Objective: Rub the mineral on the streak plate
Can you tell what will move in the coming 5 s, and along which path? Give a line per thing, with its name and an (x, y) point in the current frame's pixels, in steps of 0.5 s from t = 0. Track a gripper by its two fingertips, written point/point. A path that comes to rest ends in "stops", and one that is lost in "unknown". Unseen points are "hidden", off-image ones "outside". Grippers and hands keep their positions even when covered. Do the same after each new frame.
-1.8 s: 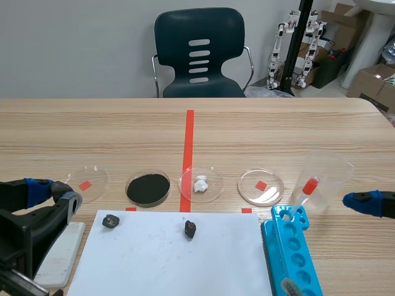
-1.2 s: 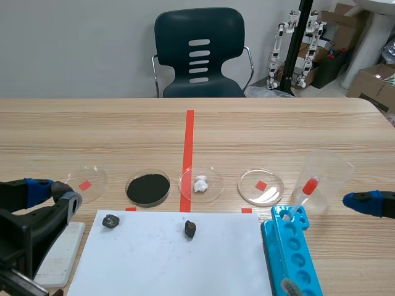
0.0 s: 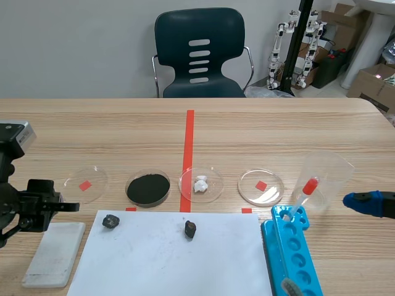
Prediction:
robot's left gripper: (41, 200)/(54, 200) (53, 222)/(65, 221) (48, 226)/(60, 225) (48, 233)/(59, 231) (63, 232)/(74, 230) (36, 230)/(48, 229) (52, 233)/(63, 232) (57, 229)/(68, 228) (73, 225)/(84, 224) (44, 229)/(56, 229) (70, 230)/(81, 229)

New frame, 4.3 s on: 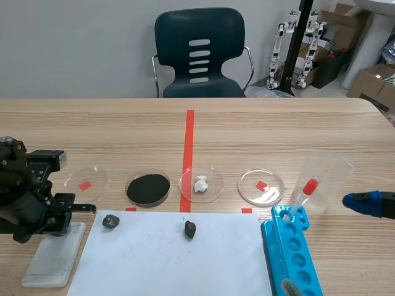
robot's left gripper: (48, 229)/(60, 229) (61, 231)/(72, 230) (59, 229)/(70, 228) (38, 233)/(51, 233) (69, 229)/(80, 227) (35, 230)/(47, 230) (68, 231)/(79, 230) (49, 231)/(61, 230) (15, 228)/(29, 228) (3, 227)/(17, 227) outside/(13, 197)

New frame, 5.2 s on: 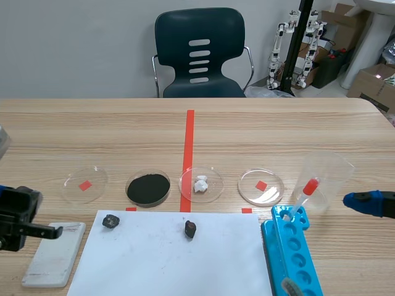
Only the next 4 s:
dark mineral rock: (22, 194) (96, 181) (107, 173) stops
robot's left gripper: (17, 193)/(32, 195) (90, 178)/(104, 184) (101, 172)/(115, 178) stops

